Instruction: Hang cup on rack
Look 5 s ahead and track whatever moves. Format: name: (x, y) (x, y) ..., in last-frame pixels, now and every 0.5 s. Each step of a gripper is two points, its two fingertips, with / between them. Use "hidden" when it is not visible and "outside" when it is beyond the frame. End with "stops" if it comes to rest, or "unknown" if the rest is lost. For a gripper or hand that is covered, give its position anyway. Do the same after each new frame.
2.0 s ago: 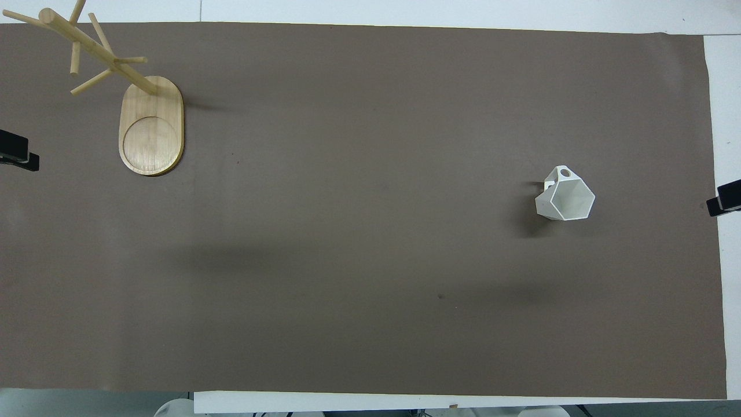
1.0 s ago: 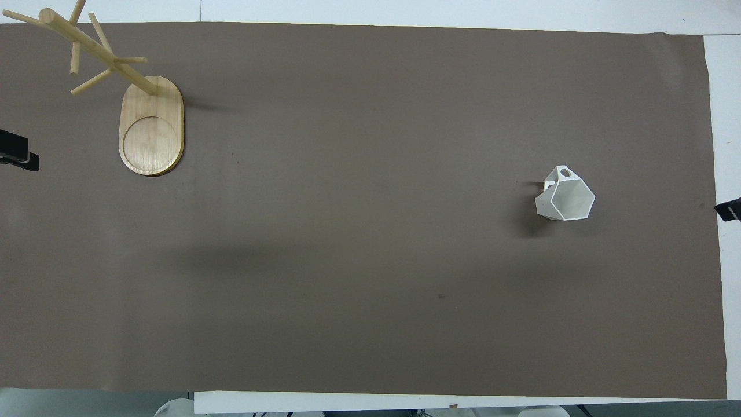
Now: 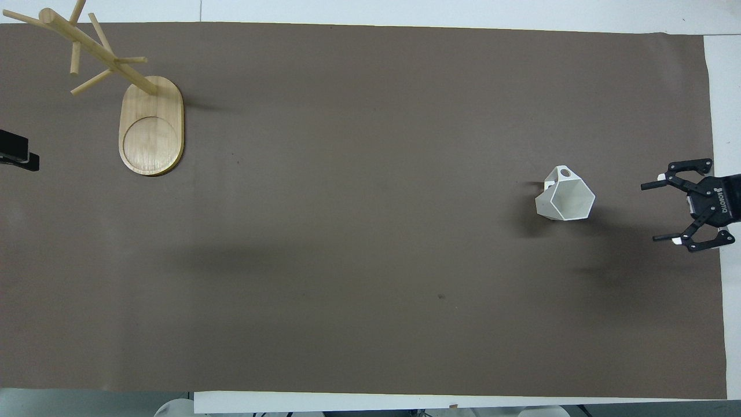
white faceted cup: (565, 195) (565, 195) (565, 195) (565, 195) (564, 194) (561, 193) (555, 193) (528, 181) (452, 134) (379, 122) (308, 142)
robot's left gripper: (29, 163)/outside (29, 163)/outside (29, 163)/outside (29, 163)/outside (29, 163)/outside (29, 163)/outside (30, 164)/outside (28, 187)/outside (15, 166)/outside (81, 151)/(16, 166) (264, 162)/(208, 182)
robot's right gripper: (642, 188)/(653, 236) (598, 186)/(607, 229) (584, 177)/(592, 219) (572, 179)/(579, 220) (556, 181)/(564, 221) (545, 178)/(553, 219) (532, 184)/(541, 222) (507, 172)/(513, 205) (434, 130)/(436, 165) (370, 114)/(364, 148) (298, 133)/(286, 169)

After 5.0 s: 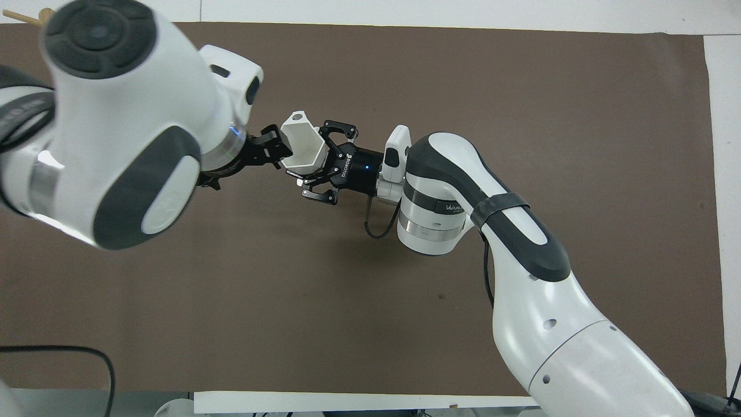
white faceted cup: (303, 144) (307, 146) (310, 146) (312, 144) (313, 142) (314, 124) (231, 103) (205, 112) (198, 93) (173, 83) (164, 81)
robot's left gripper: (271, 162)/(216, 181) (292, 138)/(241, 158) (305, 141)/(261, 161) (294, 149)/(280, 158) (289, 151)/(287, 152) (292, 137)/(290, 138) (202, 118)/(201, 120) (182, 130)/(181, 131) (181, 112)/(181, 113) (158, 104)/(157, 106) (149, 100)/(148, 101)
robot's right gripper: (297, 134)/(285, 170) (304, 133)/(292, 168) (305, 133)/(293, 168) (305, 133)/(293, 168) (307, 131)/(295, 167) (339, 109)/(323, 154) (466, 82)/(456, 131) (605, 131)/(600, 180) (721, 172)/(689, 209) outside/(691, 217) outside/(701, 210)

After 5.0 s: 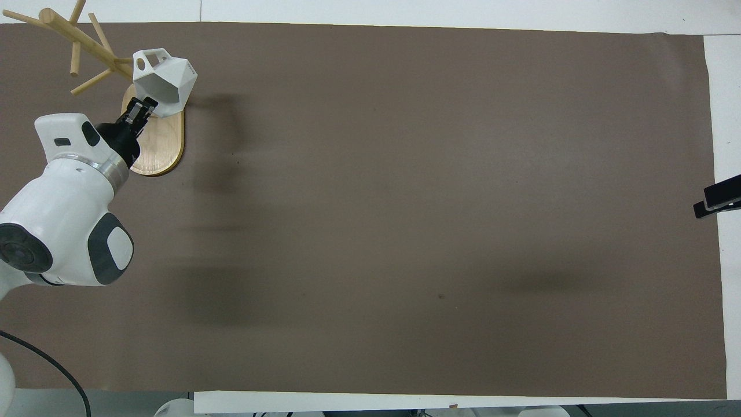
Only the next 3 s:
white faceted cup: (164, 81) (155, 77) (146, 80) stops
robot's left gripper: (149, 100)/(148, 102) (139, 95)/(139, 97) (127, 86)/(122, 99) (125, 101)/(104, 140) (83, 142)/(36, 176) (61, 164)/outside (57, 171)/outside
robot's right gripper: outside/(699, 211) outside/(722, 199) stops

